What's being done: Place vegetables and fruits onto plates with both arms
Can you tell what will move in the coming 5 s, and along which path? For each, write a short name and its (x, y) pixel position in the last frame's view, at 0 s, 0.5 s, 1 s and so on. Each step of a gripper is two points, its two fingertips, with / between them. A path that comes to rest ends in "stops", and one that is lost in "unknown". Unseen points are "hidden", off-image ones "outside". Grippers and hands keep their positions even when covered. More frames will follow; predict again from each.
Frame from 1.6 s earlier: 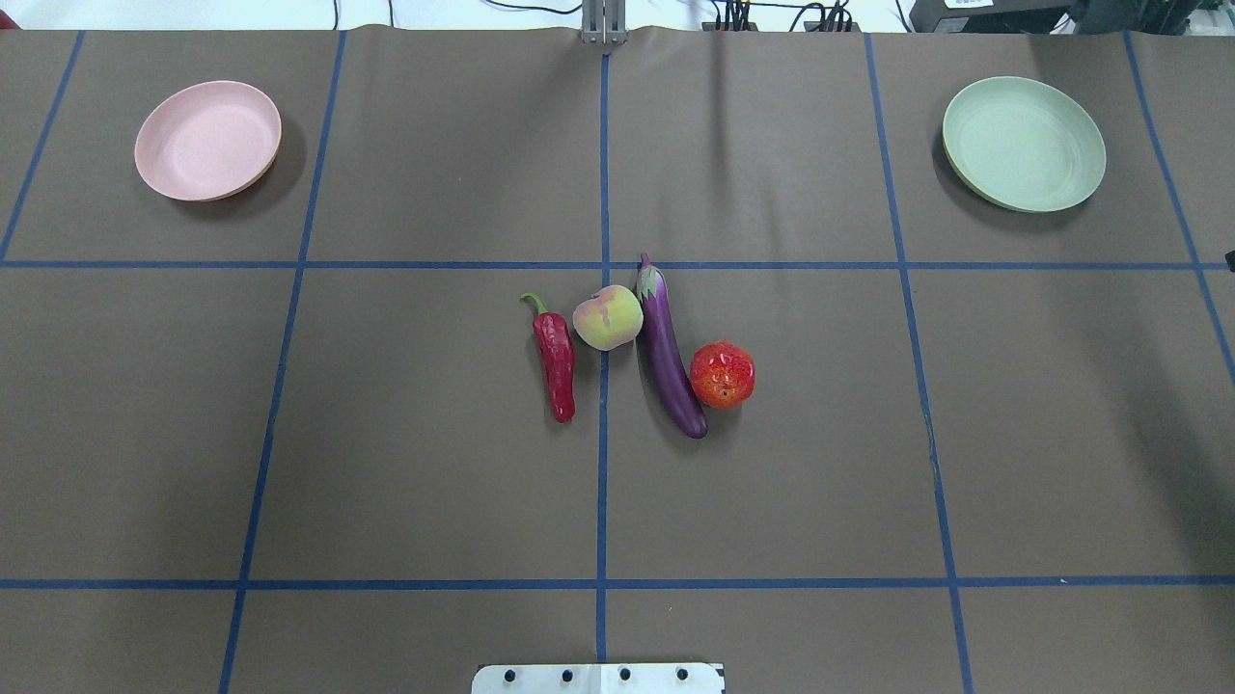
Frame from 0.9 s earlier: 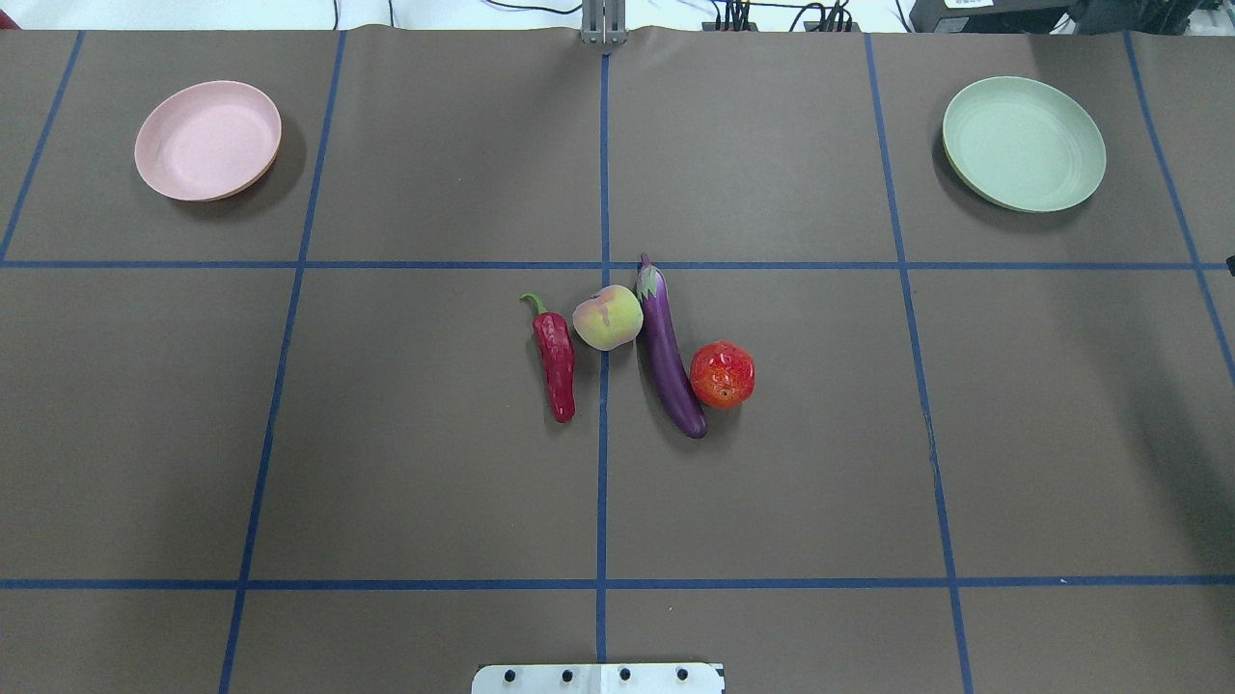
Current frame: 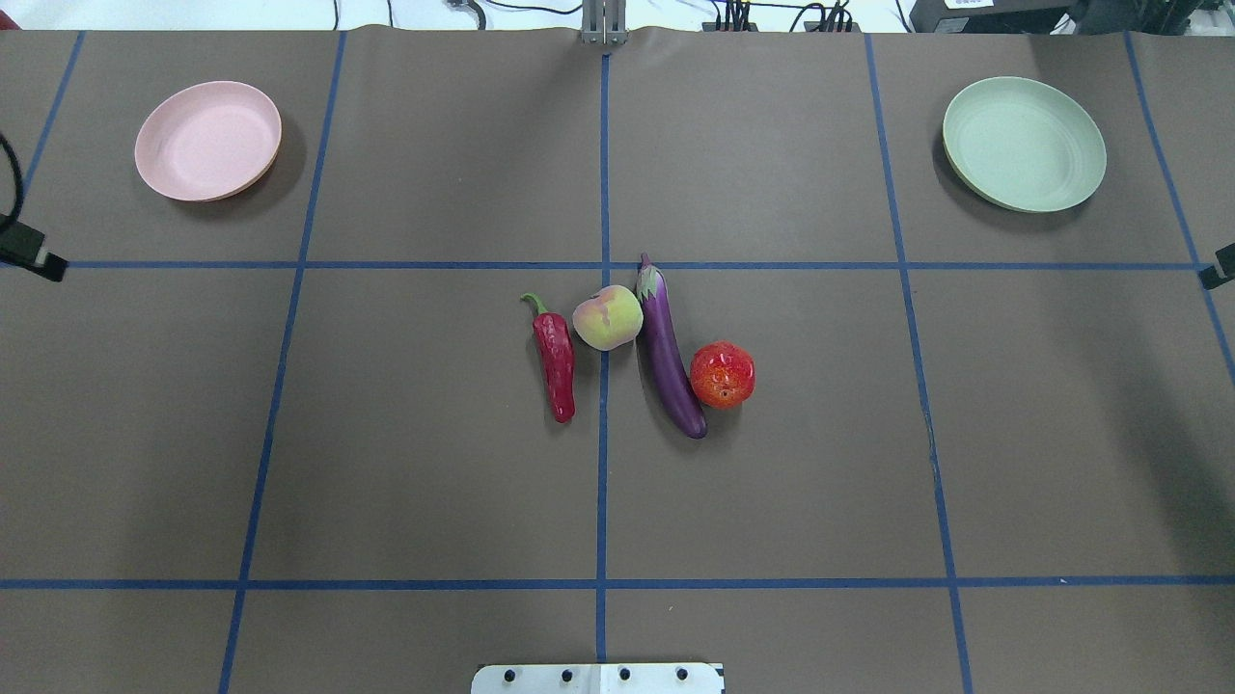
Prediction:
red chili pepper: (554, 359) (554, 359) (554, 359) (554, 359) (554, 359) (553, 359) (552, 359) (549, 346) (531, 289) (386, 234) (365, 229)
robot's left gripper: outside/(61, 274) (291, 325)/(367, 333) (439, 343)/(510, 357) (496, 340)/(565, 356) (511, 351)/(578, 368) (516, 360)/(582, 377) (526, 366)/(579, 379) (547, 359)/(568, 364) (503, 287)/(525, 290) (374, 245)/(396, 248) (347, 240)/(368, 244)
robot's right gripper: (1205, 283)/outside (1185, 284)/outside (1170, 285)/(1233, 279) (1117, 277)/(1182, 275) (1014, 269)/(1081, 275) (988, 280)/(1055, 287) (982, 287)/(1049, 294) (956, 277)/(1023, 286) (838, 269)/(908, 287) (737, 318)/(807, 342) (689, 357)/(758, 383)

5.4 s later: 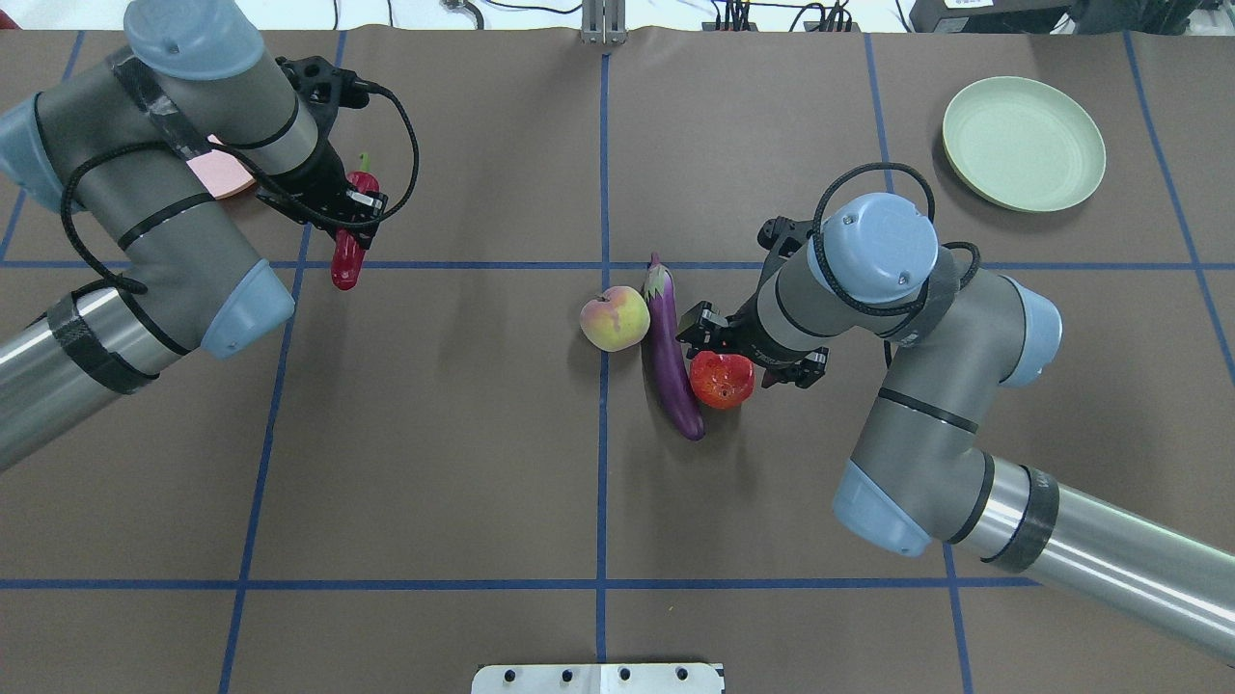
red chili pepper: (353, 227) (346, 218) (244, 159) (205, 125) (200, 119) (212, 129) hidden (214, 131) stops
round red pomegranate: (722, 374) (722, 374) (729, 351) (793, 267) (876, 188) (964, 138) (1028, 120) (1046, 131) stops
robot's left gripper: (346, 240)/(368, 245) (337, 229)/(359, 233) (244, 174)/(266, 180) (163, 139)/(185, 142) (181, 133)/(205, 135) (195, 100)/(263, 103) (312, 121)/(382, 118) (453, 192)/(522, 175) (548, 258)/(620, 236) (609, 386)/(682, 375) (628, 397)/(699, 388)
robot's right gripper: (688, 367)/(756, 392) (691, 369)/(753, 392) (698, 347)/(755, 369) (745, 266)/(801, 294) (845, 175)/(901, 197) (932, 132)/(988, 146) (998, 121)/(1055, 131) (1016, 128)/(1080, 139) (1010, 121)/(1078, 133) (992, 113)/(1059, 128) (988, 121)/(1055, 137)

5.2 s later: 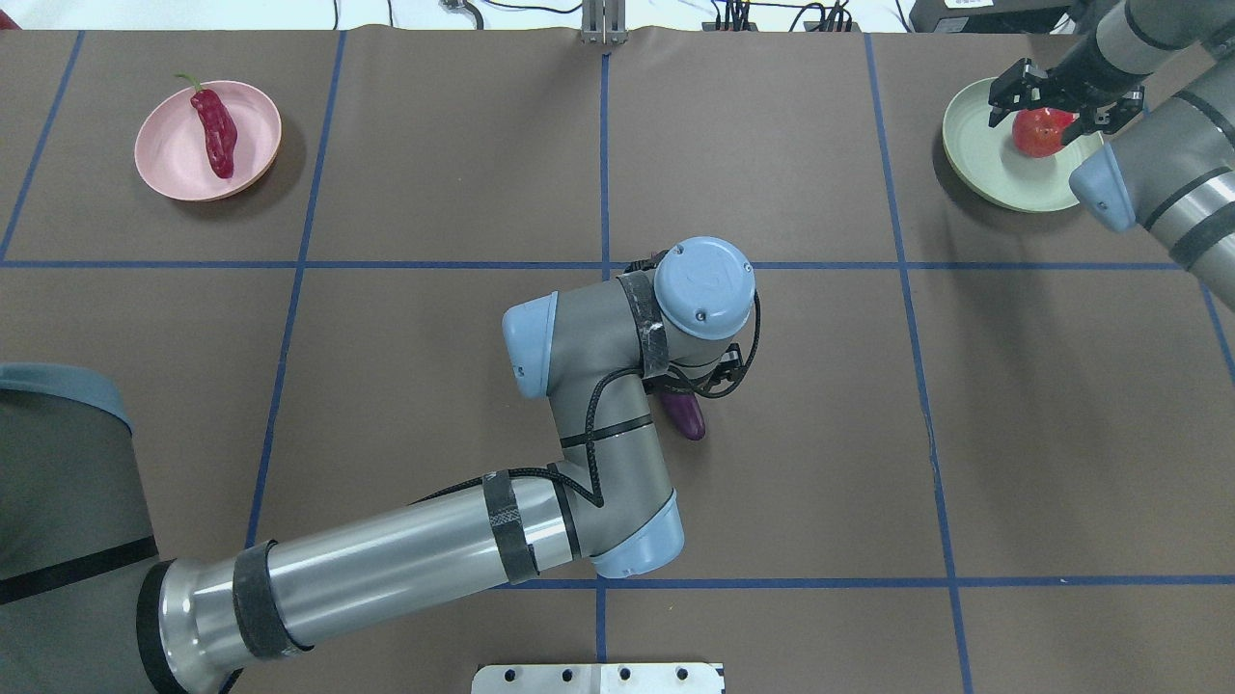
purple eggplant: (668, 351) (670, 351) (707, 317) (584, 239) (447, 157) (336, 126) (231, 105) (169, 96) (174, 104) (174, 120) (165, 125)
robot's left gripper: (632, 397)/(701, 387) (647, 401)/(695, 393) (702, 372)/(732, 365) (622, 280)/(652, 270) (444, 203)/(473, 195) (279, 142)/(308, 137) (175, 122)/(205, 116) (154, 138)/(183, 132) (159, 145)/(188, 139) (163, 150)/(204, 141) (166, 141)/(235, 124)
robot's right gripper: (990, 125)/(1056, 140) (986, 129)/(1053, 145) (919, 116)/(986, 139) (804, 179)/(869, 210) (684, 257)/(750, 290) (617, 292)/(683, 325) (607, 303)/(673, 336) (595, 310)/(661, 341) (587, 306)/(652, 336) stops

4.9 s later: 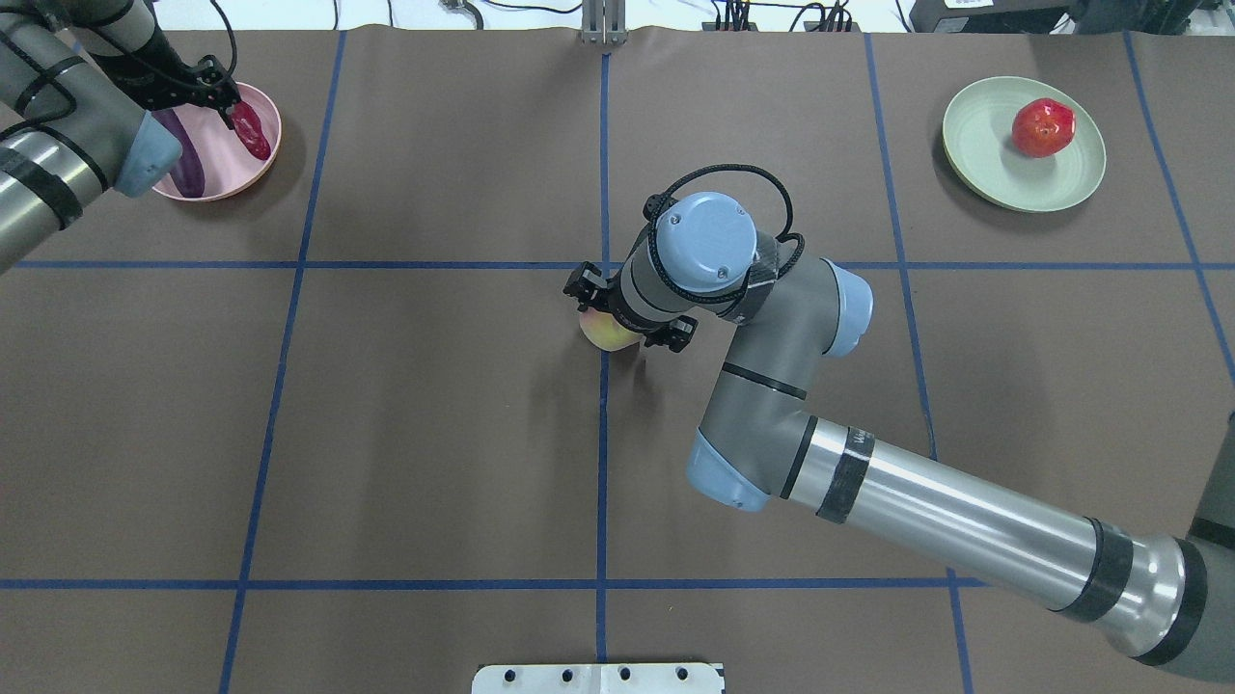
yellow-pink peach: (614, 318) (614, 318) (745, 251) (883, 180) (977, 147) (1013, 160) (1023, 174) stops
robot's left gripper: (160, 145)/(229, 129) (182, 134)/(250, 115) (191, 133)/(260, 112) (183, 139)/(252, 118) (181, 143)/(250, 121) (184, 143)/(253, 121) (167, 157)/(238, 135) (84, 222)/(161, 207) outside/(70, 267) outside outside
robot's right gripper: (584, 307)/(645, 339) (593, 304)/(645, 335) (692, 229)/(744, 261) (850, 157)/(905, 180) (956, 143)/(1012, 158) (977, 144)/(1040, 160) (1014, 117)/(1081, 139) (1114, 136)/(1183, 163) (1192, 222)/outside outside outside

